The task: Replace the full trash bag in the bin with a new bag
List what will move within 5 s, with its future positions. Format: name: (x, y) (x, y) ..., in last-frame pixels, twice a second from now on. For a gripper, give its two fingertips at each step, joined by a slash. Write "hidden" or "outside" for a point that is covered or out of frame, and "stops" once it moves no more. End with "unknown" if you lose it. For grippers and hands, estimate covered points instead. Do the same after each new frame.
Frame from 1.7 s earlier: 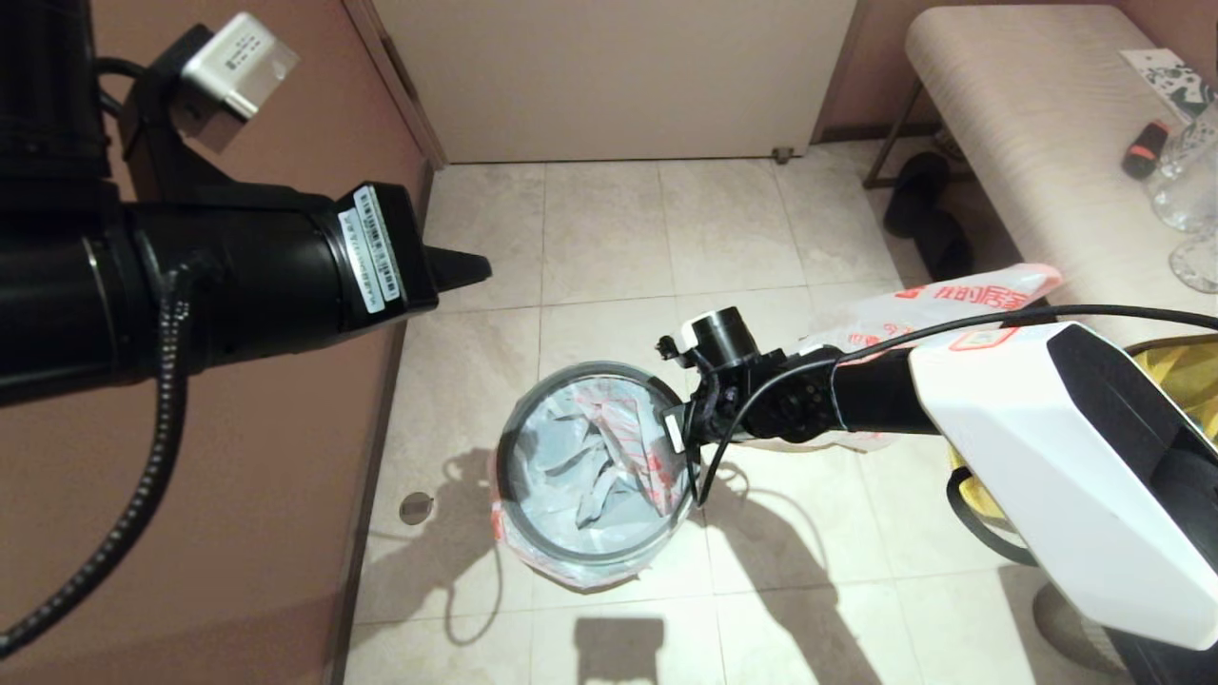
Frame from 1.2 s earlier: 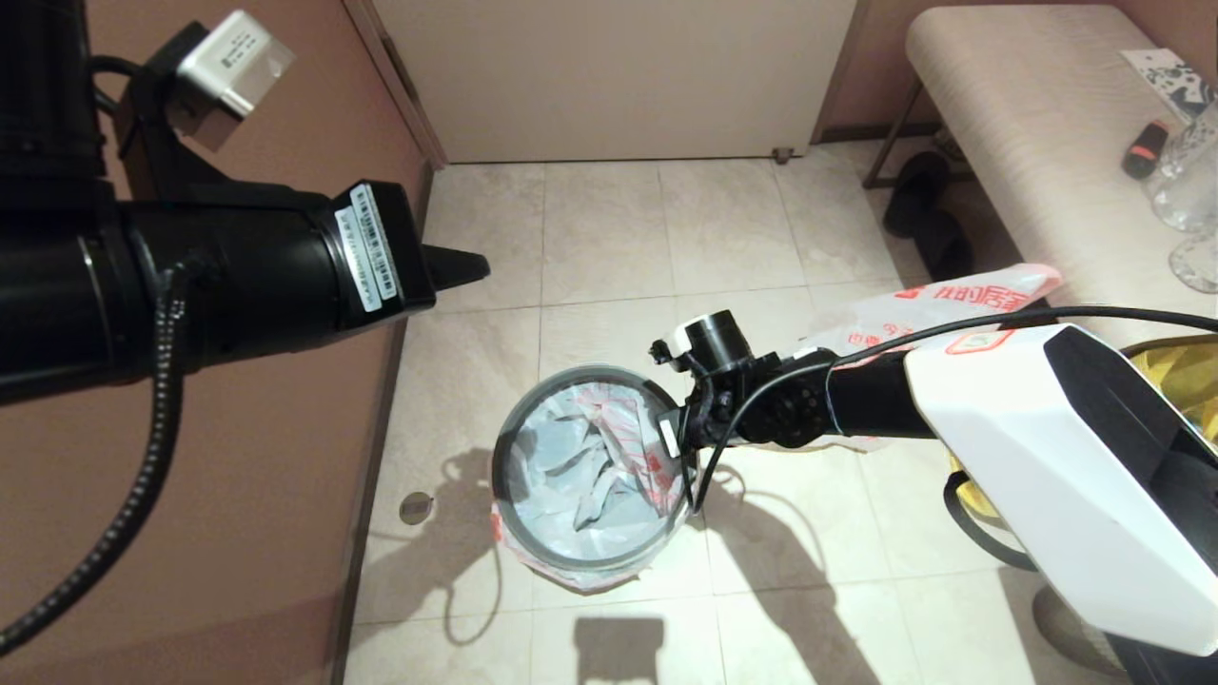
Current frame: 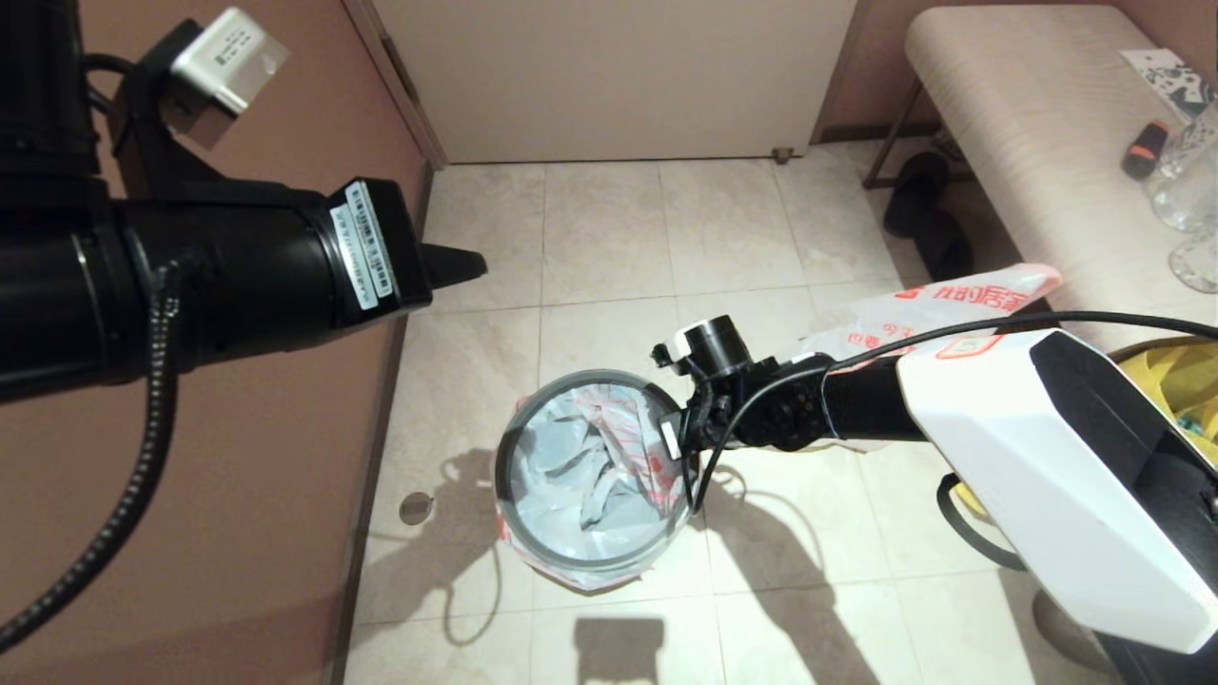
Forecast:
robot's left gripper: (473, 264)/(475, 263) (474, 263)/(476, 262) (475, 264)/(477, 263) (479, 267)/(480, 266) (490, 289)/(492, 289) (498, 308)/(500, 308) (465, 382)/(467, 381) (477, 452)/(479, 451) (478, 484)/(479, 483) stops
robot's right gripper: (679, 426)/(685, 423) (680, 428)/(687, 426) (673, 439)/(679, 437) (670, 444)/(676, 442) (672, 437)/(678, 434) (655, 437)/(695, 422) (683, 437)/(738, 418) (715, 412)/(717, 412) (696, 425)/(698, 425) (693, 436)/(694, 436) (688, 444)/(690, 443)

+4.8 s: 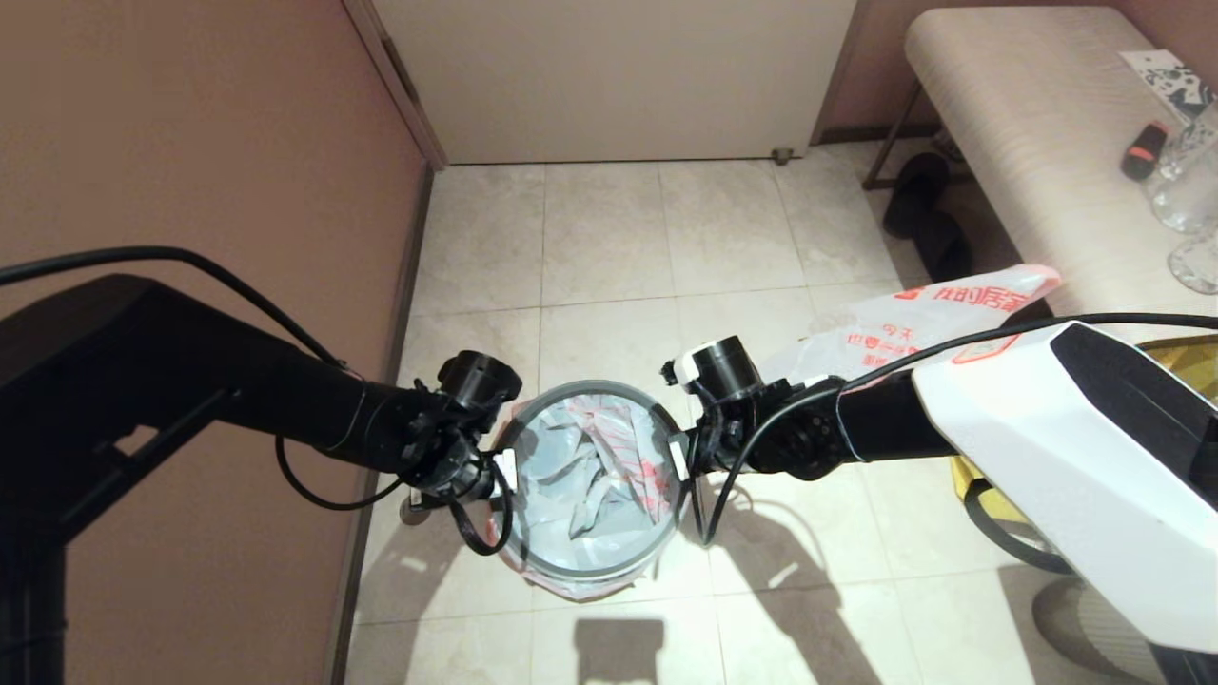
robot's left gripper: (477, 489)/(478, 489) (474, 485)/(476, 485) (472, 477)/(473, 477) (474, 466)/(475, 466) (480, 469)/(481, 468) (483, 481)/(485, 481) (481, 492)/(483, 492) (478, 487)/(479, 487) (457, 460)/(459, 460) (367, 429)/(369, 429) (7, 475)/(10, 474)
robot's right gripper: (691, 444)/(693, 443) (686, 443)/(688, 442) (684, 450)/(686, 449) (684, 454)/(685, 453) (683, 455)/(685, 454) (684, 457)/(685, 457) (681, 460)/(682, 460) (682, 458)/(683, 457) (732, 413)/(733, 412) (863, 425)/(865, 425) (1153, 446)/(1156, 446)

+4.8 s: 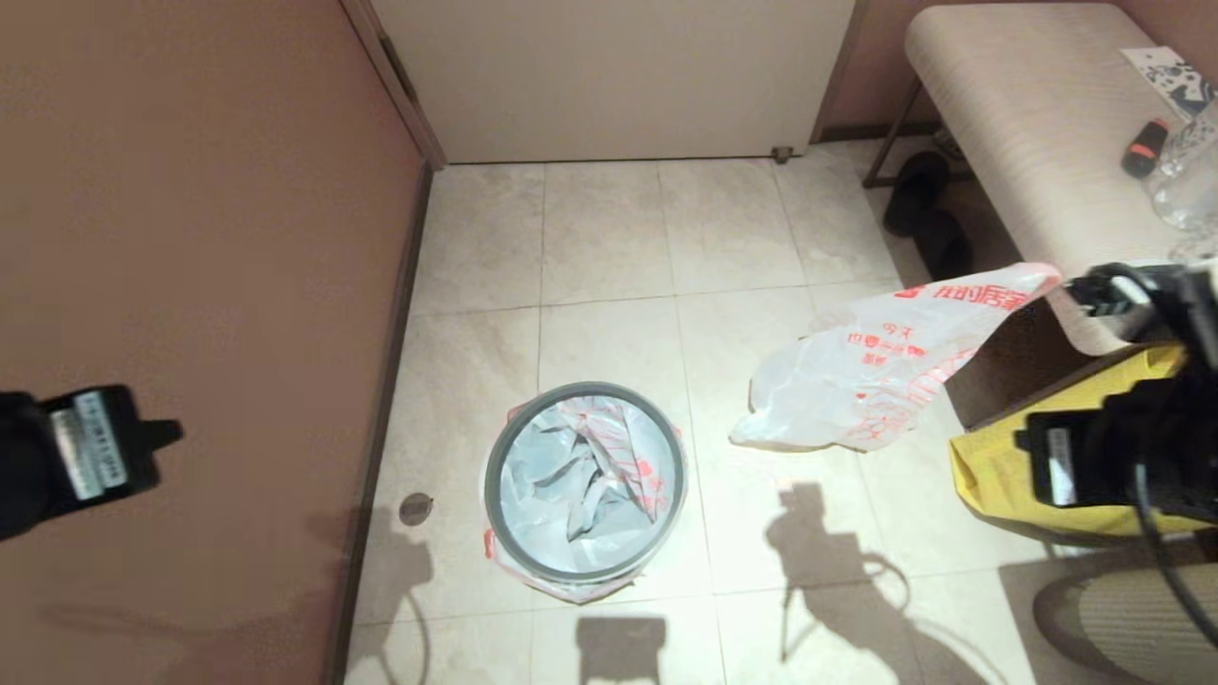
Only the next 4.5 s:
robot's left gripper: (161, 431)/(164, 431) outside outside outside outside outside outside stops
robot's right gripper: (1017, 433)/(1020, 432) outside outside outside outside outside outside outside stops

